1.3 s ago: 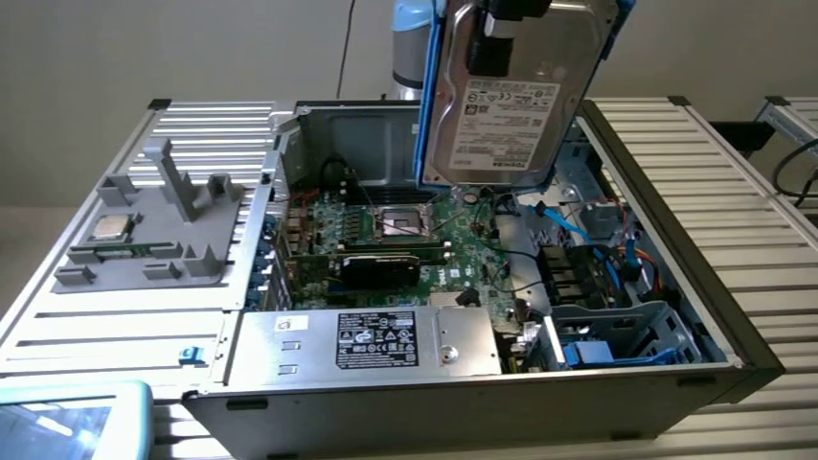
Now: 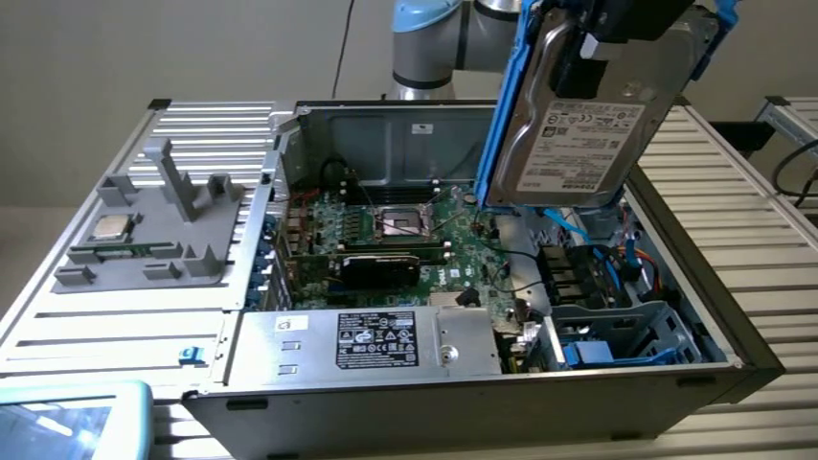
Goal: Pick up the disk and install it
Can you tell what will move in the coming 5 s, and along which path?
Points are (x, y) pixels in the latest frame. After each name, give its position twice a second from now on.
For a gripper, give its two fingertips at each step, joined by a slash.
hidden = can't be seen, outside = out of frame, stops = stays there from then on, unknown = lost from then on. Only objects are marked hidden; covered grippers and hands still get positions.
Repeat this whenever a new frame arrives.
hard disk in blue caddy: (597, 101) (620, 107) (642, 112) (665, 118) (688, 124) (711, 132) (727, 136) (738, 138) stops
gripper: (557, 69)/(571, 92) (582, 74)/(599, 98) (606, 80)/(625, 104) (628, 83)/(649, 108) (648, 89)/(671, 116) (673, 97)/(698, 124) (694, 101)/(721, 129) (702, 104)/(730, 132) stops

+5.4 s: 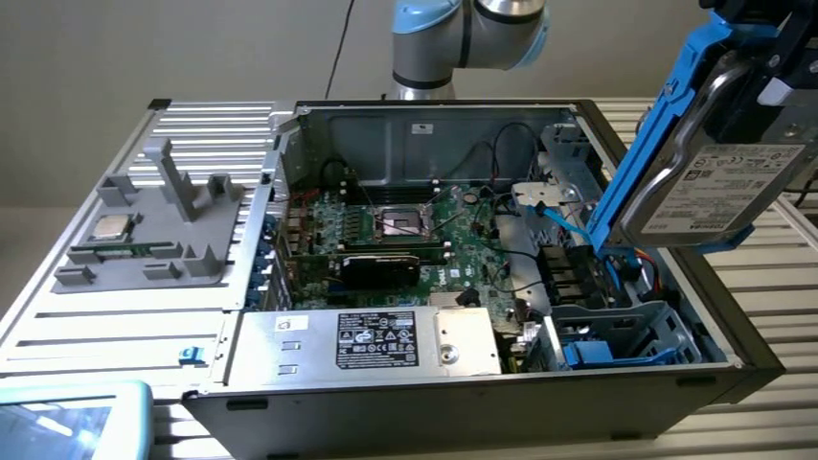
hard disk in blue caddy: (738, 139) (738, 139) (738, 140) (738, 144) (738, 151) (733, 161) (725, 175) (717, 187) (710, 199) (702, 211) (696, 222)
gripper: (702, 104)/(730, 132) (702, 104)/(730, 132) (702, 104)/(730, 132) (702, 109)/(731, 137) (701, 118)/(730, 146) (697, 126)/(725, 155) (689, 139)/(716, 168) (683, 152)/(708, 181) (676, 164)/(700, 193) (670, 176)/(693, 205) (664, 187)/(686, 217)

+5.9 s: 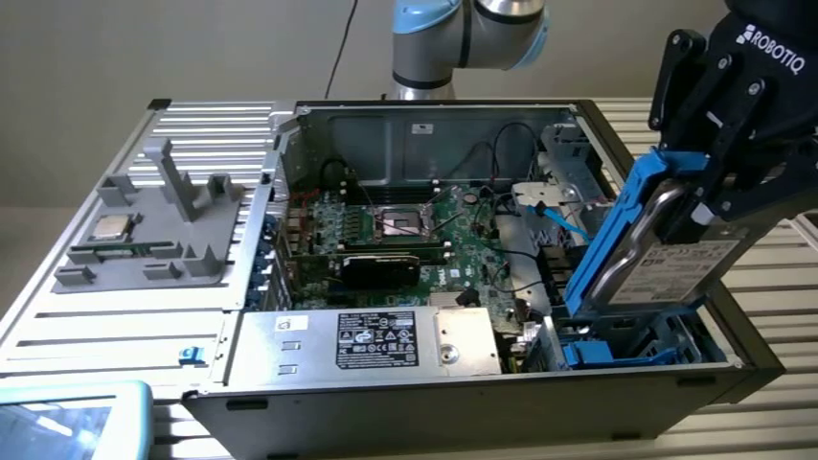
hard disk in blue caddy: (685, 240) (682, 246) (679, 251) (676, 256) (672, 262) (670, 266) (668, 270) (666, 275) (663, 278) stops
gripper: (656, 204)/(676, 234) (653, 209)/(673, 239) (650, 214)/(669, 244) (648, 220)/(667, 251) (648, 225)/(667, 257) (645, 228)/(663, 260) (643, 232)/(661, 264) (645, 238)/(662, 270) (643, 240)/(659, 273) stops

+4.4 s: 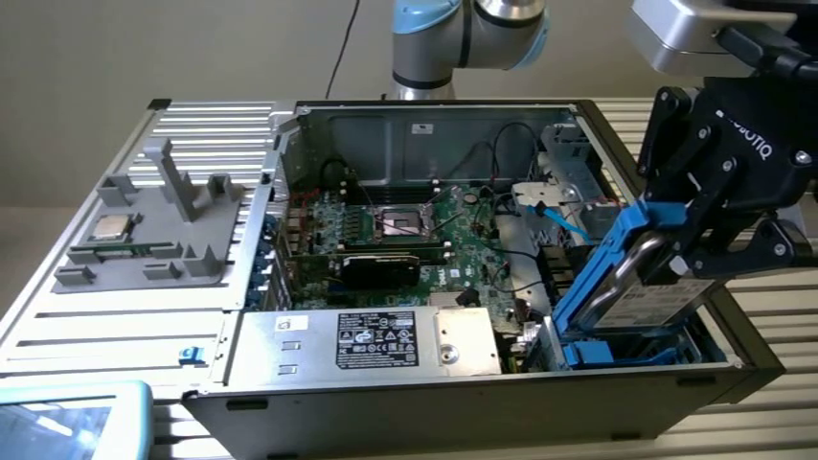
hard disk in blue caddy: (661, 280) (658, 281) (656, 283) (654, 285) (652, 287) (651, 289) (649, 291) (647, 292) (639, 304) (627, 323) (609, 351)
gripper: (641, 242)/(658, 274) (639, 244)/(655, 276) (637, 246)/(653, 278) (635, 248)/(651, 280) (634, 250)/(649, 282) (634, 252)/(649, 284) (632, 254)/(647, 286) stops

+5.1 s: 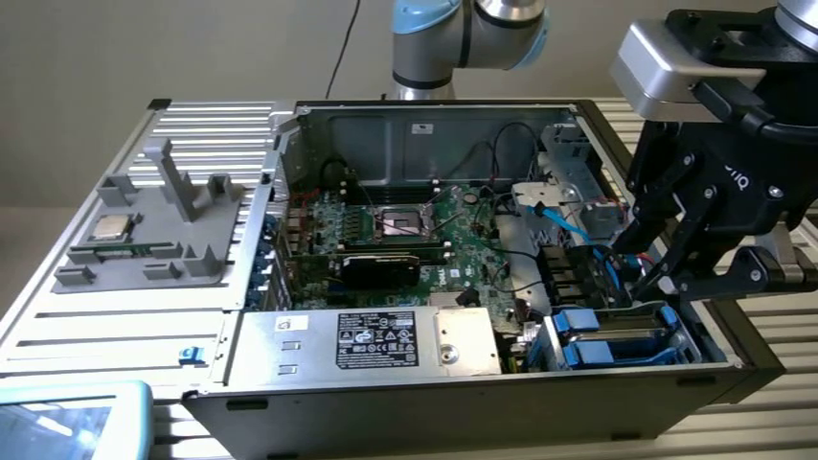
gripper: (629, 250)/(648, 291) (630, 250)/(649, 291) (635, 249)/(654, 289) (642, 247)/(662, 287) (644, 246)/(664, 286) stops

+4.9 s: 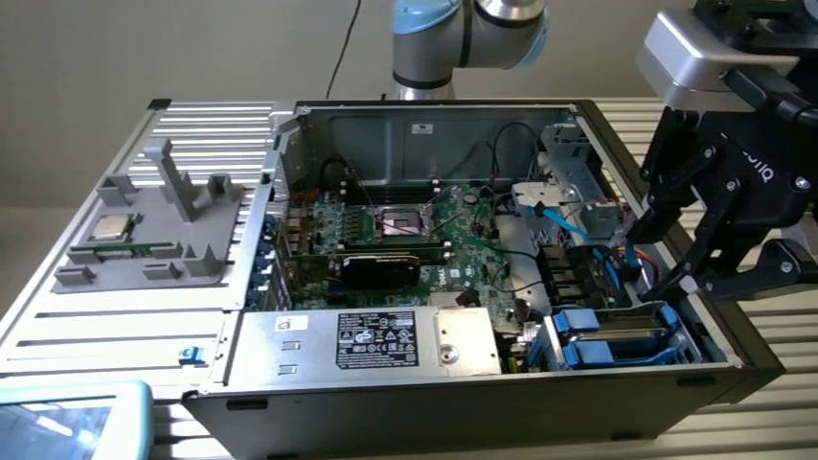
gripper: (644, 243)/(666, 288) (650, 240)/(674, 290) (666, 239)/(692, 288) (678, 239)/(704, 286) (678, 237)/(702, 285) (674, 229)/(697, 275) (674, 228)/(696, 273) (677, 229)/(696, 274) (680, 226)/(699, 271) (679, 225)/(697, 269) (673, 227)/(689, 270)

